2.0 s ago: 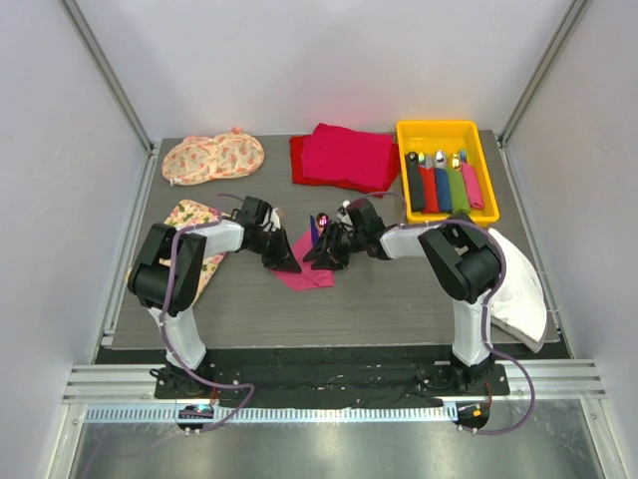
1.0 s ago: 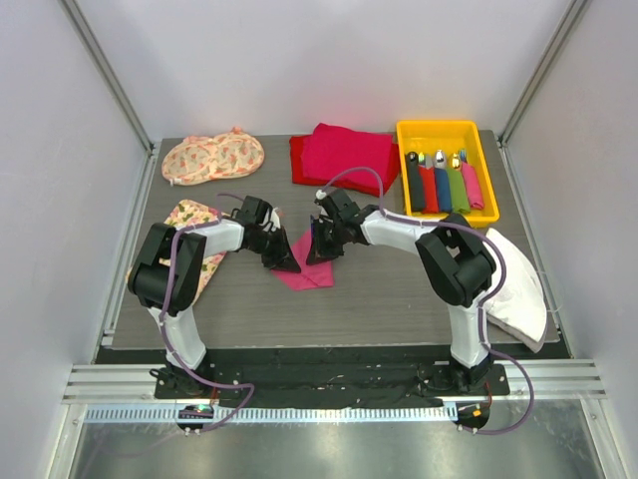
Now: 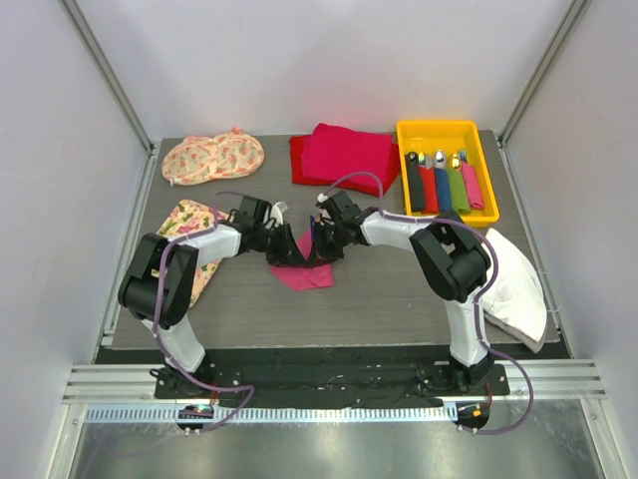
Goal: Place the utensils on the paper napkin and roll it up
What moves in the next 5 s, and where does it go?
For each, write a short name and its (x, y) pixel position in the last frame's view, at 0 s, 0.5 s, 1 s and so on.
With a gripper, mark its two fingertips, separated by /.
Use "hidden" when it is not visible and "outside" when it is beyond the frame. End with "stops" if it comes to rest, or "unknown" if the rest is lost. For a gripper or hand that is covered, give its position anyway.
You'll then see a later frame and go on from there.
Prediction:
robot's right gripper: (309, 267)/(309, 267) (309, 267)/(309, 267) (308, 262)/(309, 262) (311, 267)/(311, 267) (309, 267)/(311, 267) (307, 262)/(309, 262) (311, 273)/(312, 273) (306, 273)/(310, 270) (310, 273)/(312, 272) (309, 267)/(312, 265) (308, 248)/(310, 247)

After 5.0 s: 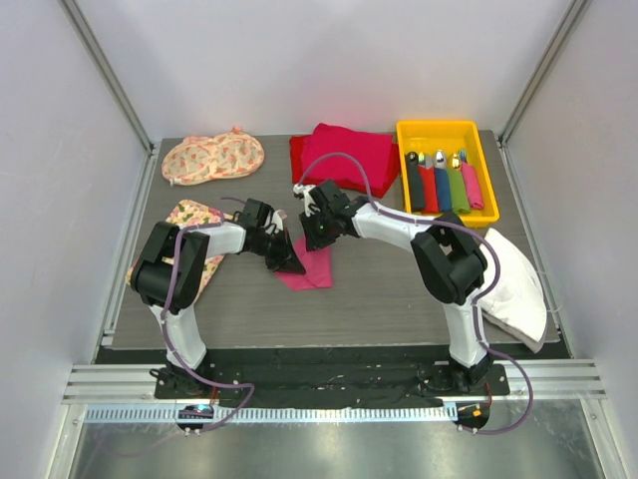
robot's left gripper: (303, 271)/(304, 271) (303, 271)/(303, 271) (309, 262)/(310, 262) (311, 270)/(312, 269) (311, 270)/(312, 269) (311, 269)/(312, 269) (312, 266)/(313, 266) (314, 272)/(314, 272) stops
robot's right gripper: (308, 249)/(310, 248) (310, 253)/(311, 252) (309, 253)/(310, 252) (309, 253)/(311, 251) (310, 246)/(313, 245) (311, 252)/(313, 252) (311, 253)/(312, 253) (310, 253)/(312, 252) (323, 228)/(330, 228) (325, 280)/(327, 280) (322, 277)/(324, 278)

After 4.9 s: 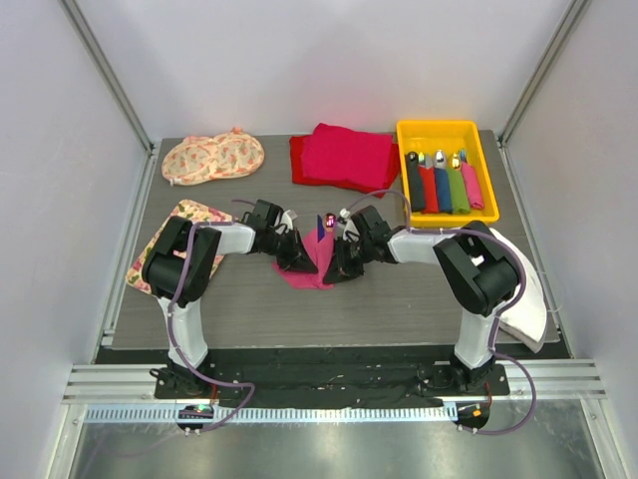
robot's left gripper: (316, 272)/(317, 271) (316, 272)/(317, 271) (316, 272)/(317, 271) (316, 272)/(317, 271) (316, 272)/(317, 271) (316, 272)/(317, 271) (315, 271)/(317, 270) (292, 262)/(302, 256) (264, 261)/(278, 254) (288, 260)/(299, 253) (295, 254)/(308, 247)
robot's right gripper: (324, 282)/(326, 282) (313, 244)/(316, 244) (320, 246)/(322, 246) (321, 240)/(322, 240) (323, 245)/(323, 246) (320, 246)/(320, 246) stops

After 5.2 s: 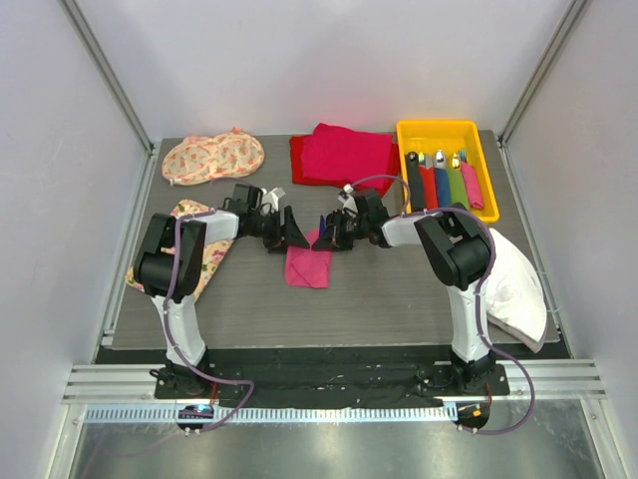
robot's left gripper: (296, 252)/(309, 246) (286, 257)/(296, 252) (283, 265)/(292, 257) (284, 270)/(293, 259) (283, 269)/(293, 255) (283, 270)/(291, 255) (284, 260)/(287, 256) (299, 256)/(300, 255) (322, 256)/(322, 256) (322, 262)/(323, 262) (322, 262)/(323, 262)

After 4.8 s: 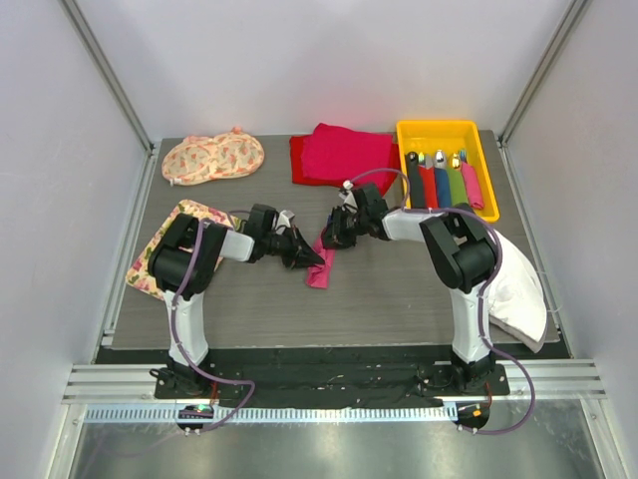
robot's left gripper: (322, 262)/(323, 262) (322, 262)/(323, 262) (322, 262)/(323, 262) (326, 259)/(326, 259) (334, 257)/(335, 257) (337, 260)/(338, 260) (335, 264)/(336, 263) (334, 264)/(338, 259) (334, 264)/(342, 253) stops
robot's right gripper: (318, 246)/(320, 247) (328, 240)/(328, 240) (328, 249)/(328, 249) (328, 248)/(328, 249) (328, 248)/(328, 248) (328, 248)/(328, 248) (329, 248)/(329, 248) (345, 237)/(351, 241) (336, 240)/(347, 247) (338, 255)/(345, 260) (345, 264)/(345, 264)

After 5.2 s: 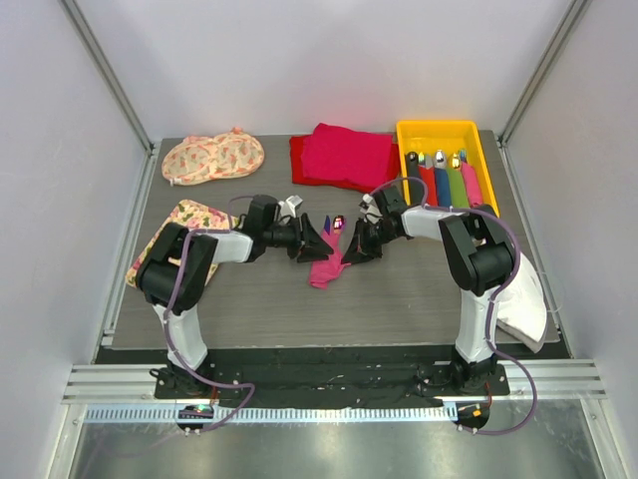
robot's left gripper: (328, 257)/(333, 251) (322, 279)/(323, 278) (324, 278)/(324, 278) (331, 272)/(331, 271) (332, 272)/(333, 271) (326, 266)/(331, 265) (333, 281)/(334, 281) (331, 284)/(331, 283) (332, 261)/(333, 261) (329, 277)/(329, 277) (333, 279)/(333, 279)
robot's right gripper: (345, 264)/(345, 264) (345, 263)/(345, 263) (350, 246)/(356, 249) (333, 231)/(337, 232) (340, 254)/(341, 254) (337, 254)/(337, 254) (336, 254)/(336, 254) (335, 255)/(335, 255) (335, 255)/(335, 255) (336, 256)/(336, 256) (333, 250)/(334, 251)

